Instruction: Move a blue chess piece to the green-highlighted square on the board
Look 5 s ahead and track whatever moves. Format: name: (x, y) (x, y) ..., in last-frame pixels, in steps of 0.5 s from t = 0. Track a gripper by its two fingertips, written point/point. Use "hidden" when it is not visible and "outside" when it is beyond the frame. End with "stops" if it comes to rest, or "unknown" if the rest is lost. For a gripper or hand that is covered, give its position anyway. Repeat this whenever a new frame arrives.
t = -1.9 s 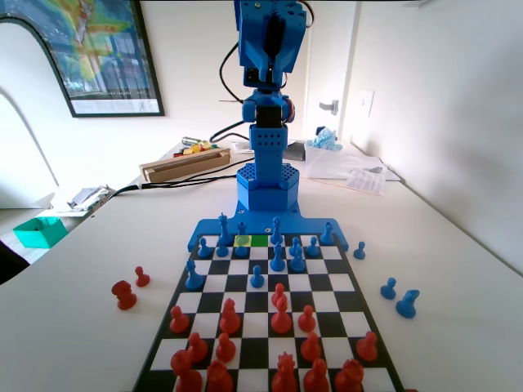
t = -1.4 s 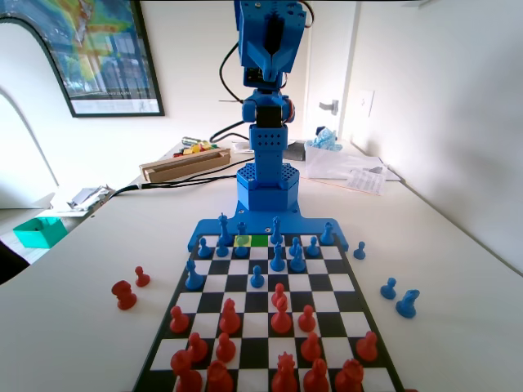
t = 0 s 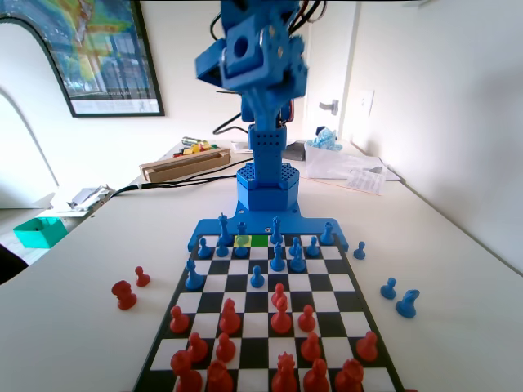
gripper: (264, 156)/(264, 156) (248, 189)/(248, 189) (240, 216)/(244, 213) (238, 239)/(245, 233) (243, 241)/(250, 236) (245, 241)/(252, 235) (244, 240)/(250, 234) (244, 240)/(250, 234) (241, 242)/(248, 236) stops

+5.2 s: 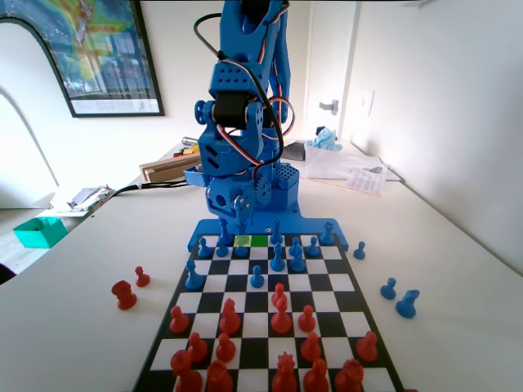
blue chess rook: (242, 234) (242, 234) (244, 231) (249, 227) (256, 230) (260, 233) stops
gripper: (241, 246)/(247, 240) (240, 247)/(243, 244) (241, 247)/(243, 245) (248, 237)/(250, 235) (257, 242)/(259, 240) (257, 246)/(260, 244) (257, 247)/(259, 245) (256, 250)/(263, 244) (258, 244)/(267, 236) (254, 233)/(263, 225) (250, 201)/(255, 198)

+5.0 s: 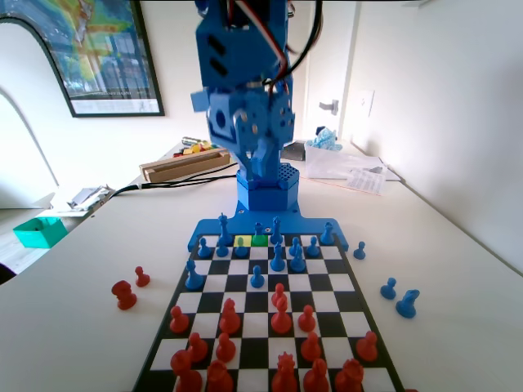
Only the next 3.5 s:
gripper: (250, 201)/(255, 198) (252, 158)/(254, 158) (256, 107)/(258, 107) (261, 106)/(261, 106) (260, 101)/(260, 101) stops

